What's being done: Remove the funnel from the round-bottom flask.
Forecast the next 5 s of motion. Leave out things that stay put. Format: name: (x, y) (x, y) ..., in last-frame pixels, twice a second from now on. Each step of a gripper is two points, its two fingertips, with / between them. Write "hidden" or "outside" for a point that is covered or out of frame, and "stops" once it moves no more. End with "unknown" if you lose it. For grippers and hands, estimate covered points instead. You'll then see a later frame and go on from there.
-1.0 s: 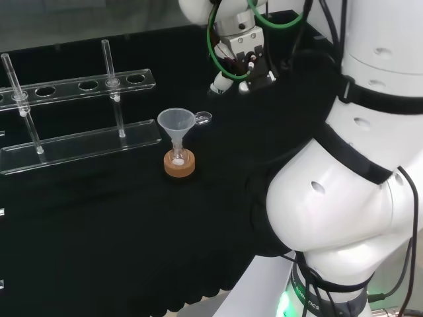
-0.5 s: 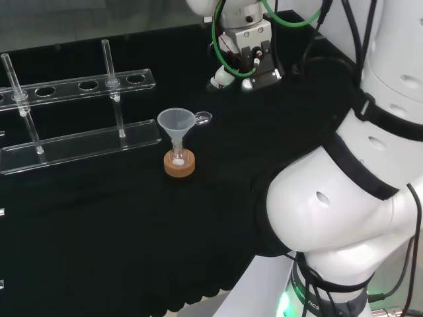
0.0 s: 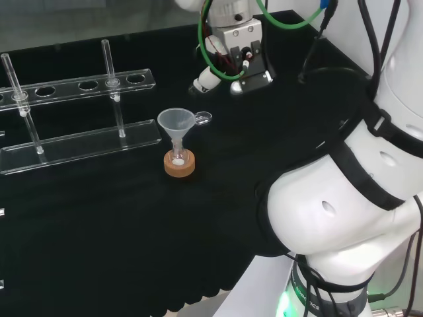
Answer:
robot gripper: (193, 91)/(198, 54) (172, 102)/(181, 65) (160, 115)/(170, 76) (156, 126)/(163, 85) (157, 132)/(161, 92) (160, 136)/(160, 96) (161, 139)/(159, 98) (166, 142)/(163, 101) (168, 143)/(165, 103) (168, 142)/(166, 105) (168, 138)/(166, 108)

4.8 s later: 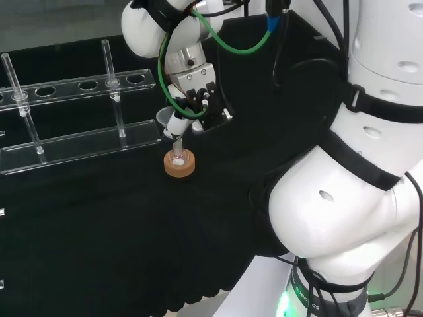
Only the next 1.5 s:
translucent plastic funnel: (175, 124) (174, 121) (173, 113) (168, 101)
robot gripper: (168, 139)/(167, 108) (167, 135)/(166, 109) (166, 128)/(165, 103) (162, 116)/(160, 91)

